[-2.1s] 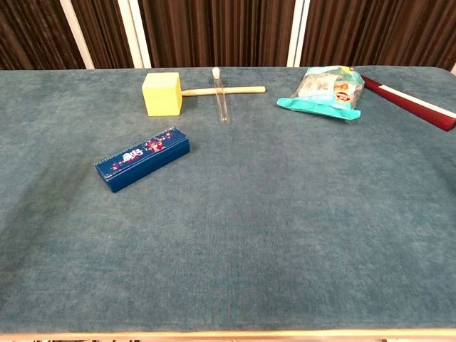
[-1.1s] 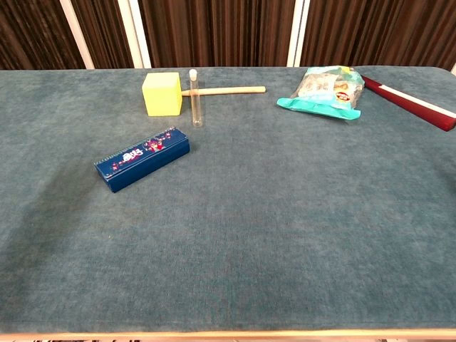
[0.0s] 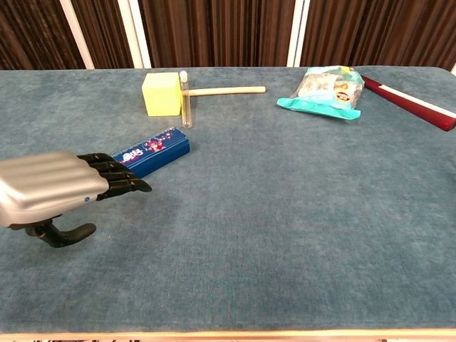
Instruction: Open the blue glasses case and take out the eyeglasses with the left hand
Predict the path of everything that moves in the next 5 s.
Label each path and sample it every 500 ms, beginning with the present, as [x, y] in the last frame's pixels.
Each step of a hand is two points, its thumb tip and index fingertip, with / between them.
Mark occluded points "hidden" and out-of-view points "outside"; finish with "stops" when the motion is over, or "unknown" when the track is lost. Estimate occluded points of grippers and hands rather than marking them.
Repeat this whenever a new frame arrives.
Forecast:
left robot hand: [93, 227]/[150, 189] [78, 210]/[125, 172] [50, 202]/[98, 160] [56, 175]/[92, 112] [86, 165]/[112, 106] [101, 163]/[122, 112] [106, 164]/[126, 117] [110, 163]/[129, 120] [110, 161]/[128, 119] [111, 152]/[130, 118] [113, 139]/[128, 109]

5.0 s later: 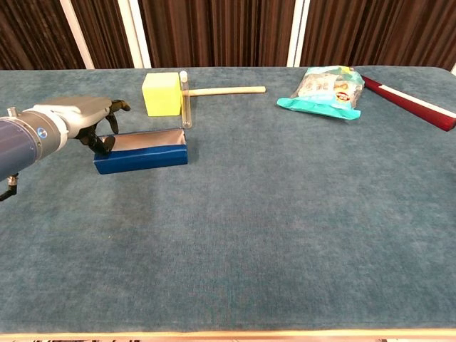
blue glasses case: [142, 151] [142, 145] [142, 145] [142, 145] [142, 147] [140, 149] [107, 178] [116, 196] [120, 199] [121, 200] [128, 204]
wire-frame eyeglasses: hidden hidden hidden hidden hidden hidden [118, 170] [135, 178] [139, 180] [138, 180] [133, 182]
left robot hand: [113, 139]/[128, 109] [102, 110]/[110, 77] [86, 125]/[101, 76] [73, 170]/[95, 135] [78, 184]/[99, 150] [78, 187]/[98, 153] [100, 214]/[124, 182] [141, 209]/[165, 180] [137, 177]/[164, 133] [107, 183]/[129, 145] [83, 184]/[100, 159]

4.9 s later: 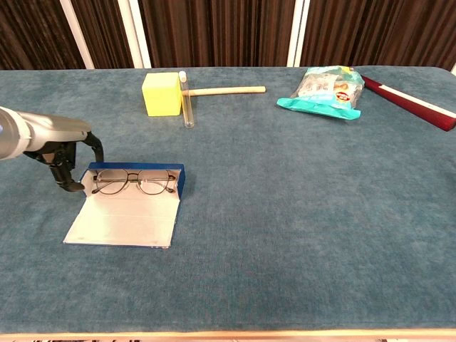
blue glasses case: [128, 204] [128, 204] [128, 204] [128, 204] [127, 205] [123, 201] [97, 182] [53, 171] [43, 175] [41, 165] [38, 162]
wire-frame eyeglasses: [133, 182] [133, 182] [133, 182] [133, 182] [133, 182] [128, 179] [100, 158] [55, 148] [45, 153] [41, 143] [36, 146]
left robot hand: [83, 187]/[100, 161] [85, 173]/[99, 153] [124, 171]/[134, 157] [131, 171]/[139, 160] [134, 172]/[141, 162] [130, 169]/[136, 159] [101, 148]/[108, 138] [56, 138]/[63, 127] [49, 142]/[56, 131] [46, 131]/[54, 121] [44, 128]/[52, 118]

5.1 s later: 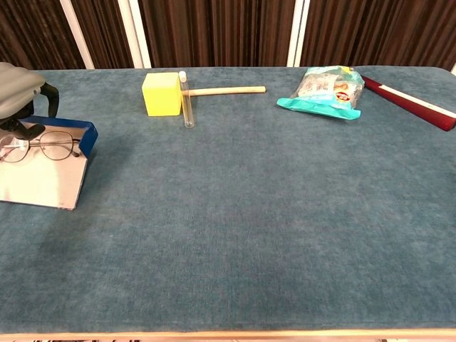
blue glasses case: [38, 162] [38, 170] [54, 175] stops
wire-frame eyeglasses: [35, 147] [19, 204] [21, 204] [21, 204] [21, 204] [21, 204] [24, 202] [30, 200] [98, 188] [151, 185] [167, 185]
left robot hand: [43, 128]/[51, 118] [46, 138]/[53, 128] [49, 151]/[60, 124] [28, 169]/[36, 151] [8, 195]/[14, 182] [18, 201]/[22, 192] [26, 200]/[30, 193] [31, 195]/[34, 191] [99, 183]/[102, 179] [146, 183]/[153, 170] [119, 171]/[134, 127]

